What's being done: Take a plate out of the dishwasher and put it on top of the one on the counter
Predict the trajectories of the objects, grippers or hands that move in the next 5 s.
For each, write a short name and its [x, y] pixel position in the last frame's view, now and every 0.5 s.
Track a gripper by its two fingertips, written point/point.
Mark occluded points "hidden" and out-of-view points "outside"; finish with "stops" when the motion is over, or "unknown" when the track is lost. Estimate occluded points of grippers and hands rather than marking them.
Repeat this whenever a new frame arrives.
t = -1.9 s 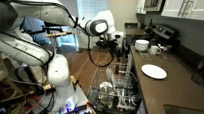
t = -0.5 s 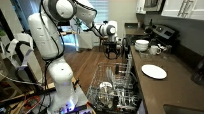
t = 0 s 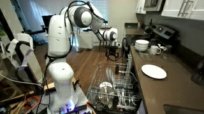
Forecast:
gripper: [116, 61]/[108, 60] [111, 64]/[105, 63] [111, 66]/[106, 65] [114, 67]/[108, 66] [115, 66]/[108, 65] [116, 66]/[109, 66] [116, 69]/[109, 68] [115, 70]/[111, 69] [114, 70]/[111, 70] [115, 70]/[112, 69] [113, 69]/[112, 69]

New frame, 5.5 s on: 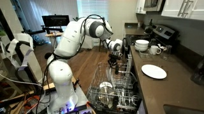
white plate: [111, 74] [111, 69] [112, 63] [116, 62] [120, 62] [124, 61] [125, 61] [126, 60] [129, 60] [134, 60] [140, 60]
gripper: [111, 68]/[110, 68] [110, 64]/[110, 64] [111, 56]/[110, 56] [113, 52]/[112, 52] [117, 54]/[116, 54] [118, 56]/[118, 56] [118, 54]/[118, 54] [120, 55]/[119, 56] [120, 56]/[119, 57] [124, 56]/[124, 56] [131, 56]/[131, 56]

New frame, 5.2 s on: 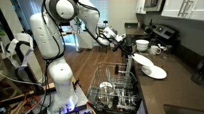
white plate: [142, 60] [144, 62] [144, 65] [147, 66] [151, 67] [154, 68] [155, 69] [157, 69] [158, 70] [158, 71] [153, 69]
gripper: [134, 56]/[134, 56] [136, 57]/[135, 58] [136, 60]/[135, 61] [140, 62]/[140, 62] [143, 62]/[143, 63] [145, 63]/[145, 64] [147, 64]/[146, 65] [148, 64]/[147, 65] [149, 65]/[148, 66] [150, 67]/[147, 69] [150, 64]/[144, 67]

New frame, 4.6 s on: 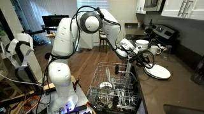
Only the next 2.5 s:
white plate: [158, 71] [152, 69] stops
white plate: [157, 72] [152, 70] stops
gripper: [150, 66]/[147, 68] [149, 63]/[143, 66] [147, 60]/[140, 63] [147, 60]/[140, 64] [141, 53]/[133, 57] [133, 49]/[125, 52]

